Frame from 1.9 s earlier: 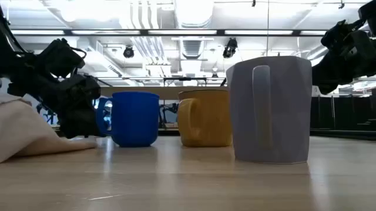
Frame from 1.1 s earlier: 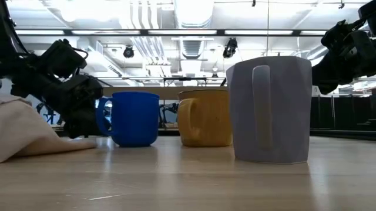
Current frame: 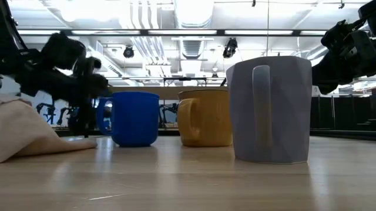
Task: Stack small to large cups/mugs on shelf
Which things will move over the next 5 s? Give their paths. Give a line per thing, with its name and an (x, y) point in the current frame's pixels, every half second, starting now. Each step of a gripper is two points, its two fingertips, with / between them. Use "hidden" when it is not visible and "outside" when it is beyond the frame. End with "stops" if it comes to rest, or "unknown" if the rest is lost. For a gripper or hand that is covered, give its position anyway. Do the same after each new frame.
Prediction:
blue mug: (130, 119) (130, 119) (130, 119) (130, 119) (130, 119) (130, 119) (130, 119) (128, 119) (128, 76) (127, 61) (125, 69)
robot's left gripper: (123, 110)/(126, 97) (140, 45)/(135, 30) (149, 13)/outside (116, 56)/(117, 51) (128, 67)/(136, 54) (124, 89)/(132, 82) (129, 107)/(136, 103) (132, 105)/(133, 105) (127, 62)/(127, 62) (122, 52)/(122, 52) (115, 67)/(115, 67)

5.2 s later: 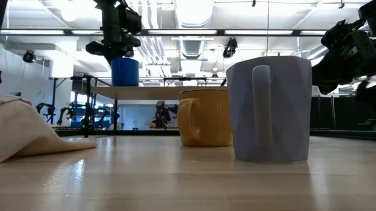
robot's left gripper: (116, 71)/(116, 71) (116, 66)/(116, 66) (114, 68)/(116, 67) (114, 62)/(120, 60) (131, 25)/(135, 18) (144, 12)/(147, 1) outside outside outside outside outside
robot's right gripper: (292, 81)/(292, 81) (292, 81)/(292, 81) (292, 81)/(292, 81) (292, 81)/(292, 81) (292, 81)/(292, 81) (292, 81)/(292, 81) (289, 82)/(289, 82) (287, 75)/(287, 75) outside outside outside

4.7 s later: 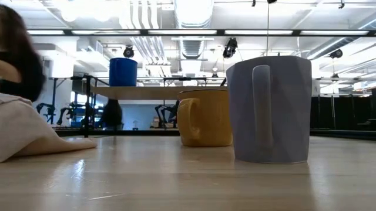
gray faceted mug: (270, 110) (270, 110) (270, 110) (270, 110) (270, 110) (270, 110) (269, 109) (260, 91) (232, 40) (212, 48) (192, 55)
robot's right gripper: outside outside outside (277, 24)/(297, 25) (292, 51)/(317, 50) (299, 91)/(326, 92) (296, 106)/(310, 107) (294, 106)/(295, 106) (252, 37)/(253, 38) (203, 41)/(204, 41) (183, 51)/(183, 51)

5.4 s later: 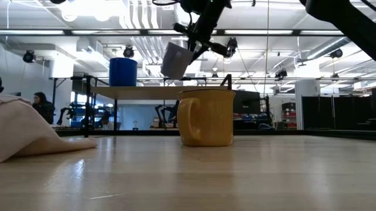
gray faceted mug: (176, 62) (184, 70) (187, 71) (184, 71) (182, 72) (182, 72) (182, 72) (181, 72) (178, 71) (169, 70) (168, 70)
robot's right gripper: (187, 64)/(187, 64) (195, 70)/(195, 70) (197, 73)/(197, 73) (195, 72)/(198, 73) (189, 69)/(194, 70) (188, 59)/(194, 62) (204, 62)/(206, 62) (201, 69)/(201, 69) (191, 71)/(191, 71) (186, 68)/(186, 68) (187, 68)/(187, 69)

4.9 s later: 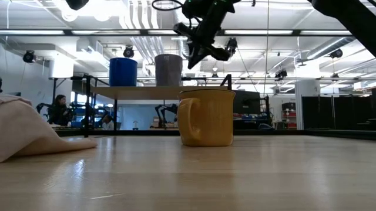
gray faceted mug: (169, 70) (167, 70) (163, 71) stops
robot's left gripper: outside outside outside outside outside outside outside (101, 3)/outside outside stops
robot's right gripper: (190, 70)/(190, 70) (179, 65)/(179, 65) (177, 66)/(177, 66) (172, 65)/(173, 65) (167, 61)/(167, 61) (184, 68)/(184, 68) (208, 54)/(218, 57) (213, 73)/(230, 77) (225, 89)/(242, 93) (227, 104)/(241, 107) (225, 106)/(234, 108)

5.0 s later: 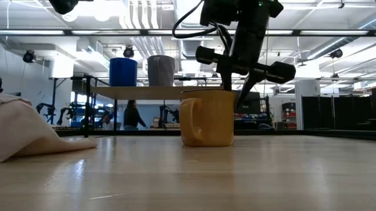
yellow mug: (207, 118) (207, 118) (207, 118) (207, 118) (207, 118) (206, 118) (203, 118) (201, 118) (203, 118) (202, 115) (199, 110)
robot's right gripper: (225, 106)/(234, 108) (223, 107)/(232, 110) (224, 108)/(232, 110) (224, 108)/(231, 110) (223, 107)/(230, 109) (223, 108)/(228, 109) (224, 108)/(226, 109) (223, 108)/(229, 109) (224, 115)/(234, 118) (226, 117)/(229, 117) (216, 106)/(217, 107)

